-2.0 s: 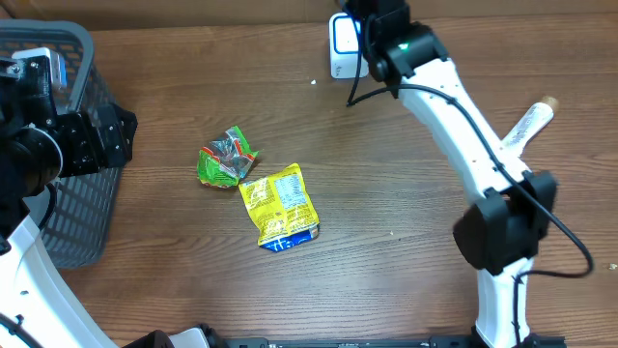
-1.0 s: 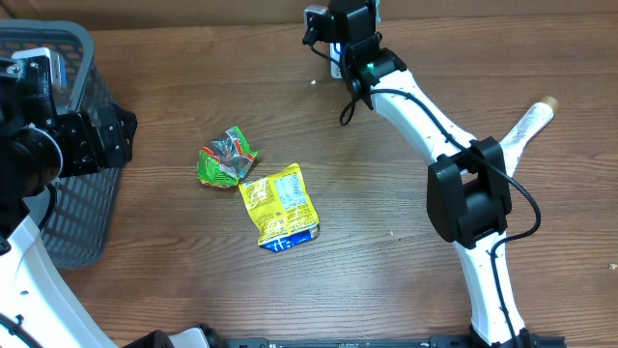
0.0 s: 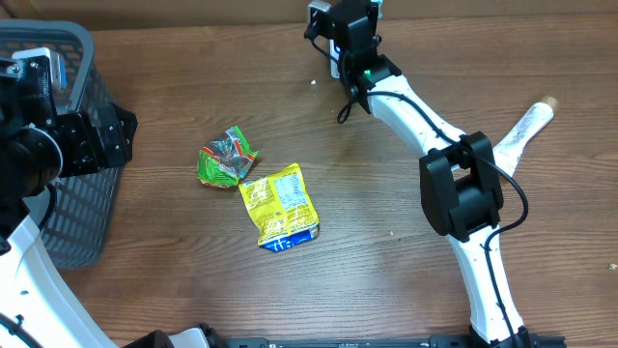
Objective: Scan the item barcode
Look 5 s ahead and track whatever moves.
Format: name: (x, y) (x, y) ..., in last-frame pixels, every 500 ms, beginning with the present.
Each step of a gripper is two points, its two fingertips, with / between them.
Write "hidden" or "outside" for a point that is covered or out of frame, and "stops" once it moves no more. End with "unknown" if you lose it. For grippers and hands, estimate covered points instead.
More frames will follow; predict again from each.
teal packet: (365, 8) (365, 11) (366, 14) (415, 14) (462, 30) (487, 71) (512, 113) (518, 120) stops
white tube with gold cap: (519, 138) (519, 138) (519, 138) (519, 138) (520, 140) (524, 144) (527, 149) (532, 154) stops
robot's right gripper: (366, 3)/(366, 2) (363, 11)/(364, 10) (367, 16)/(368, 15) (379, 19)/(380, 17) (525, 57)/(527, 57) (513, 110)/(514, 111) (532, 123)/(533, 124) (532, 127)/(569, 150) (504, 63)/(552, 84) (347, 121)/(388, 117) (278, 188)/(303, 182)

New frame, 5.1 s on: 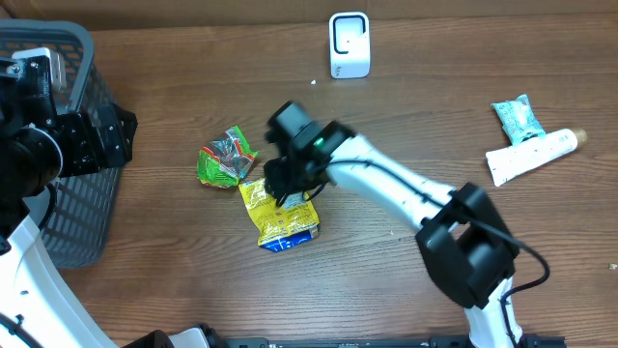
yellow and blue snack bag: (280, 208) (280, 208) (278, 208) (267, 209) (269, 207) (269, 206) (271, 203) (281, 196) (299, 190) (318, 185) (328, 183)
robot's right gripper: (269, 193)/(283, 188) (276, 228)/(284, 225) (303, 204)/(326, 203) (286, 217)/(302, 217) (300, 210)/(300, 210) (264, 186)/(283, 179) (241, 245)/(258, 234) (275, 217)/(299, 212) (324, 171)/(350, 172) (336, 158)/(367, 144) (332, 174)/(357, 151)

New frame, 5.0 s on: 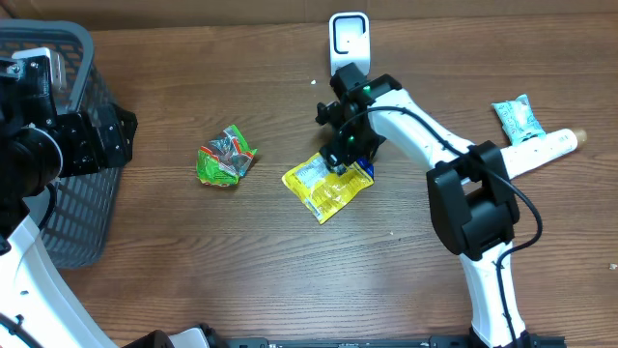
yellow and blue snack bag: (328, 183) (325, 184) (324, 184) (334, 181) (349, 158) (343, 166) (334, 168) (319, 173) (331, 168) (362, 153) (371, 143)
robot's right gripper: (332, 174)/(357, 151) (338, 173)/(353, 158) (349, 170)/(349, 170) (359, 161)/(359, 161) (374, 147)/(374, 147) (361, 158)/(378, 157) (350, 161)/(364, 162) (341, 173)/(341, 173) (360, 170)/(360, 170) (373, 140)/(374, 140) (366, 128)/(366, 128)

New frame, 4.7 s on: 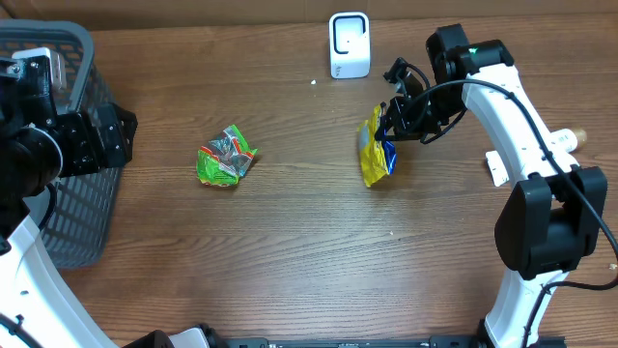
yellow and blue snack bag: (376, 146) (367, 142) (359, 138) (351, 133) (371, 157) (389, 164) (389, 164) (389, 164) (385, 171) (372, 180) (359, 191)
robot's right gripper: (379, 141)/(379, 141) (363, 115)/(363, 115) (372, 107)/(372, 107) (350, 129)/(350, 129) (387, 155)/(409, 160) (388, 144)/(429, 137) (384, 166)/(416, 144) (383, 163)/(406, 132) (379, 180)/(398, 151) (377, 179)/(383, 172) (378, 182)/(381, 181)

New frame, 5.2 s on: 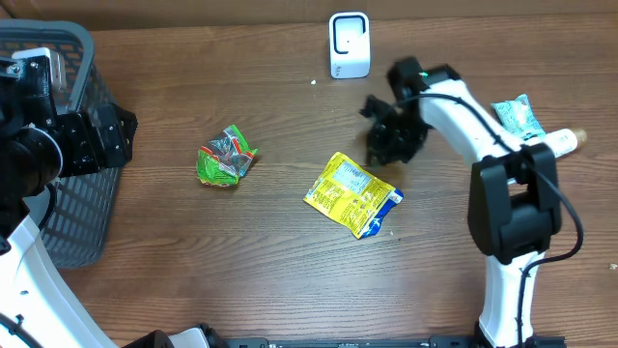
yellow and blue snack bag: (353, 195) (353, 195) (352, 198) (371, 188) (366, 149) (354, 84) (375, 17) (387, 6) (375, 7) (365, 8) (361, 6)
robot's right gripper: (367, 169)/(377, 164) (331, 217)/(358, 186) (346, 207)/(360, 192) (362, 192)/(362, 192) (367, 138)/(367, 138) (349, 89)/(349, 89) (369, 11)/(369, 11) (386, 10)/(386, 10) (372, 17)/(372, 17) (368, 16)/(368, 16) (361, 15)/(361, 14)

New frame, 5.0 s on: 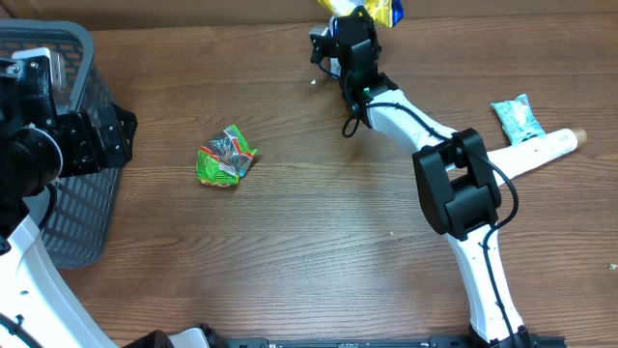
yellow and blue snack bag: (361, 6) (353, 10) (464, 80) (549, 137) (537, 138) stops
green snack bag: (225, 157) (225, 157) (225, 157) (225, 157) (225, 157) (225, 157) (225, 157) (241, 159) (267, 164) (295, 166) (302, 164)
robot's right gripper: (361, 15)/(361, 14) (352, 15)/(352, 15) (550, 74)/(550, 74) (556, 120)/(556, 120) (525, 114)/(569, 136) (481, 48)/(519, 68) (298, 86)/(335, 90) (226, 160)/(260, 163) (248, 178)/(249, 178) (326, 172)/(342, 166) (321, 122)/(357, 105)

